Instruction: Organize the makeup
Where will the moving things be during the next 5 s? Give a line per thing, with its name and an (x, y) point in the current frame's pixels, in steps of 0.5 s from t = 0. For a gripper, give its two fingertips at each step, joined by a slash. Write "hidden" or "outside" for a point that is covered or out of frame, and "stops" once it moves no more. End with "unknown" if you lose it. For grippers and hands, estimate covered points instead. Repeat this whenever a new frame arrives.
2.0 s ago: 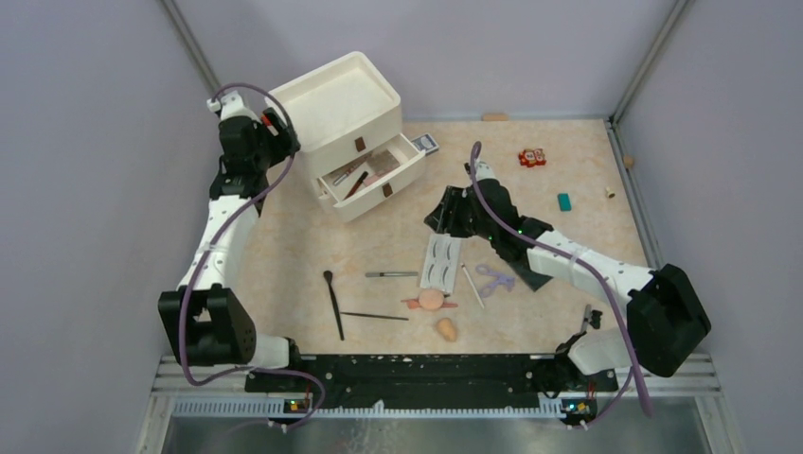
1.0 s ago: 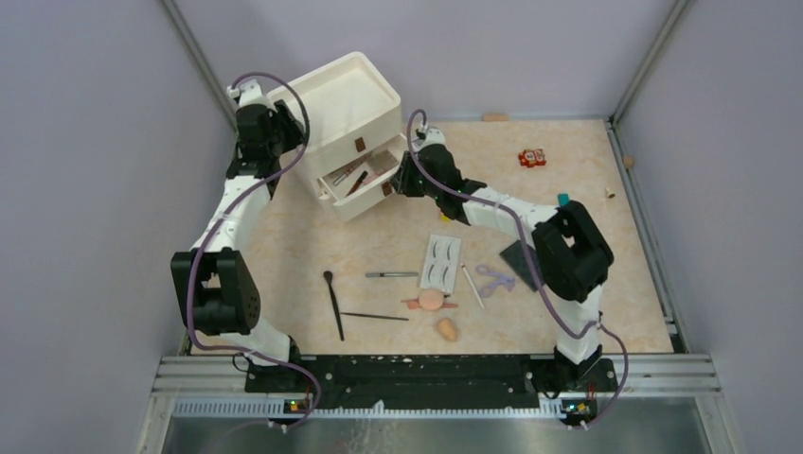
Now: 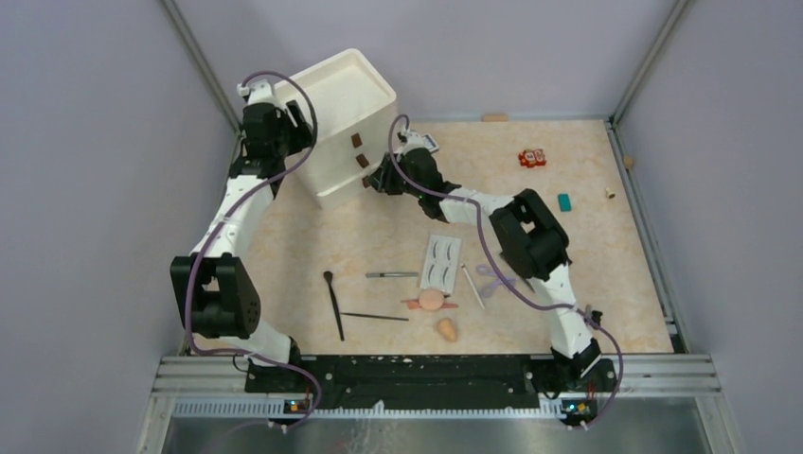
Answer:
white bottom drawer: (353, 166) (353, 166) (353, 166) (353, 166) (353, 166) (355, 168) (365, 178) (373, 187) stops
robot's left gripper: (287, 136)/(311, 127) (274, 156)/(304, 147) (272, 194)/(304, 186) (273, 194)/(304, 186) (273, 194)/(305, 186) (273, 195)/(305, 186) (273, 195)/(305, 187) (273, 195)/(305, 187) (273, 198)/(307, 190) (271, 209)/(307, 201) (254, 217)/(293, 206)
robot's right gripper: (366, 179)/(374, 179) (368, 180)/(381, 180) (371, 186)/(381, 188) (365, 182)/(373, 184) (364, 181)/(368, 183) (375, 188)/(375, 188) (393, 203)/(393, 203) (406, 210)/(406, 210) (416, 221)/(420, 222) (393, 242)/(403, 232) (384, 278)/(390, 264)

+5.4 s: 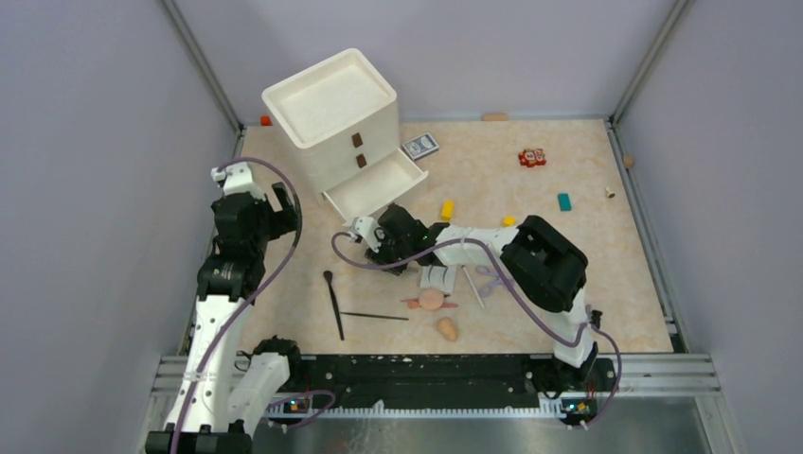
grey makeup pen: hidden hidden hidden (375, 185) (374, 190) (361, 195) (349, 194) stops
robot's right gripper: (382, 268)/(385, 261) (389, 252)/(389, 252) (389, 181)/(389, 181) (378, 175)/(378, 176) (377, 177)/(378, 180) (384, 176)/(393, 184) (401, 181)/(412, 179) (391, 254)/(399, 244) (371, 319)/(374, 308) (377, 319)/(379, 309) (380, 316)/(380, 315)

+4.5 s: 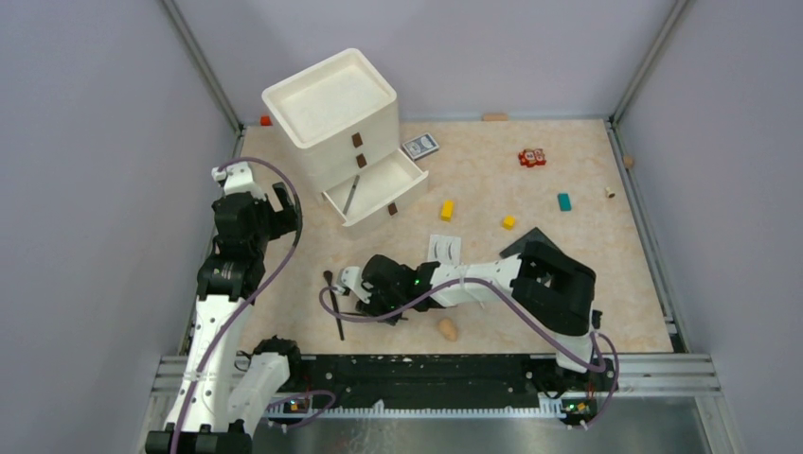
thin black brush: (374, 316) (374, 316) (385, 302) (395, 232) (389, 217) (383, 202) (383, 193) hidden (374, 206) stops
robot's left gripper: (255, 217)/(293, 206) (255, 218)/(293, 206) (254, 218)/(292, 206) (254, 218)/(292, 206) (254, 218)/(292, 206) (254, 218)/(292, 206) (254, 217)/(292, 206) (255, 217)/(293, 206) (250, 219)/(288, 205) (229, 229)/(266, 208) (202, 251)/(232, 218)
robot's right gripper: (377, 319)/(379, 309) (380, 316)/(380, 315) (390, 303)/(390, 302) (399, 236)/(400, 236) (395, 190)/(395, 190) (371, 183)/(371, 183) (368, 180)/(371, 187) (363, 184)/(371, 188) (320, 248)/(334, 243) (328, 283)/(341, 276) (328, 291)/(341, 284)

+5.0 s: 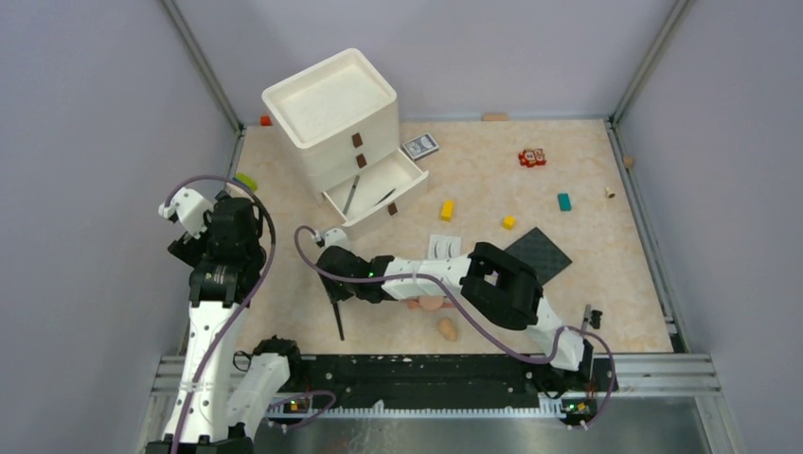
large black powder brush: (334, 305) (342, 303) (379, 282) (399, 223) (388, 190) (379, 185) stops
robot's left gripper: (202, 252)/(231, 219) (196, 257)/(224, 223) (198, 256)/(225, 222) (203, 248)/(234, 216) (223, 232)/(259, 210) (226, 229)/(264, 209) (226, 229)/(264, 209) (230, 227)/(268, 208) (236, 225)/(274, 208) (241, 223)/(279, 208) (246, 221)/(284, 207)
robot's right gripper: (328, 291)/(340, 284) (331, 291)/(336, 288) (382, 272)/(383, 272) (409, 204)/(410, 204) (404, 172)/(404, 173) (390, 172)/(393, 175) (393, 175)/(398, 179) (419, 168)/(426, 171) (433, 209)/(442, 208) (451, 237)/(463, 236) (461, 259)/(471, 255)

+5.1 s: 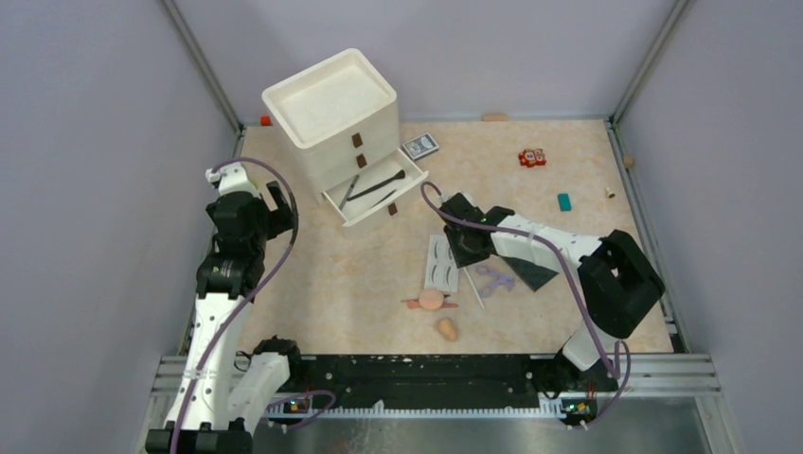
white makeup pencil: (473, 286) (473, 286) (473, 281) (411, 226) (372, 196) (375, 207) hidden hidden hidden hidden hidden
robot's left gripper: (247, 220)/(285, 206) (250, 220)/(288, 207) (251, 220)/(289, 207) (255, 220)/(292, 207) (253, 201)/(290, 189) (252, 205)/(290, 193) (254, 204)/(292, 193) (260, 204)/(298, 194) stops
robot's right gripper: (462, 261)/(471, 258) (466, 278)/(473, 275) (468, 271)/(469, 271) (413, 196)/(414, 196) (381, 197)/(382, 198) (384, 183)/(388, 189) (400, 177)/(406, 182) (421, 229)/(432, 224) (421, 294)/(430, 281) (420, 306)/(429, 291) (427, 301)/(429, 298)

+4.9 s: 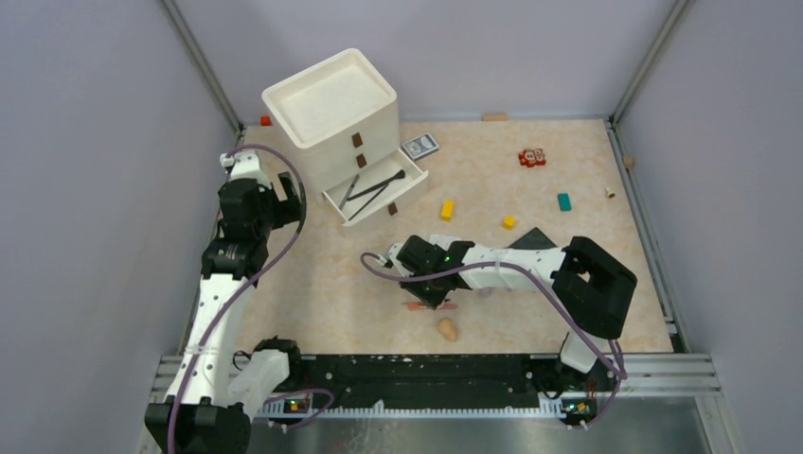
beige makeup sponge: (447, 329) (447, 329) (447, 329) (447, 329) (447, 329) (447, 329) hidden hidden hidden hidden (418, 222)
robot's right gripper: (426, 303)/(429, 298) (428, 270)/(430, 269) (419, 207)/(421, 206) (376, 167)/(390, 166) (397, 180)/(412, 176) (450, 239)/(484, 230) (427, 319)/(457, 303) (440, 337)/(461, 325) (444, 337)/(458, 329) (436, 311)/(446, 306) (421, 236)/(428, 234)

